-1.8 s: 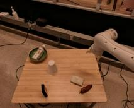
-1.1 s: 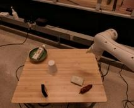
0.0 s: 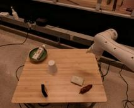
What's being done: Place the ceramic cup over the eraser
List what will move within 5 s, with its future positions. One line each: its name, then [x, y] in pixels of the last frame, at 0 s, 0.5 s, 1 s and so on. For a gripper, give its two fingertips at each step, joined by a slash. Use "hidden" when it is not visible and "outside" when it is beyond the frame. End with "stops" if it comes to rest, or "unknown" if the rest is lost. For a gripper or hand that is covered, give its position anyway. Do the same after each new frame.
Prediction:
robot's right gripper: [98, 60]/[87, 53] [98, 60]/[87, 53] [96, 58]/[85, 52] [79, 50]/[68, 46] [69, 53]/[58, 51] [68, 53]/[57, 52] [63, 55]/[52, 55] [60, 57]/[49, 59] [56, 60]/[44, 63] [56, 62]/[45, 65] [57, 64]/[46, 66]

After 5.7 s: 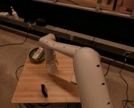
white ceramic cup: [53, 67] [53, 67] [50, 68] [51, 65] [52, 63] [52, 62] [51, 63] [50, 63] [50, 63] [44, 65] [41, 71]
robot's right gripper: [58, 66]/[47, 68] [55, 66]/[50, 68] [51, 66]/[50, 66] [50, 64]/[49, 65] [53, 61]/[52, 61] [53, 60]/[52, 60] [52, 60]/[51, 61] [52, 60]/[49, 61] [51, 60]/[50, 61] [45, 62]/[44, 63] [41, 69]/[40, 69]

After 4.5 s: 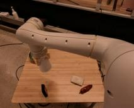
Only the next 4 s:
white ceramic cup: [44, 65] [41, 71] [39, 77] [40, 80] [40, 82] [41, 84] [41, 86] [43, 88] [43, 91]
robot's right gripper: [45, 62]/[44, 63] [41, 69]/[40, 69] [39, 74]/[38, 75] [41, 78]/[40, 79] [41, 79]/[40, 80] [41, 81]/[40, 82] [41, 83]/[40, 83] [44, 84]/[40, 86] [48, 84]/[35, 94]

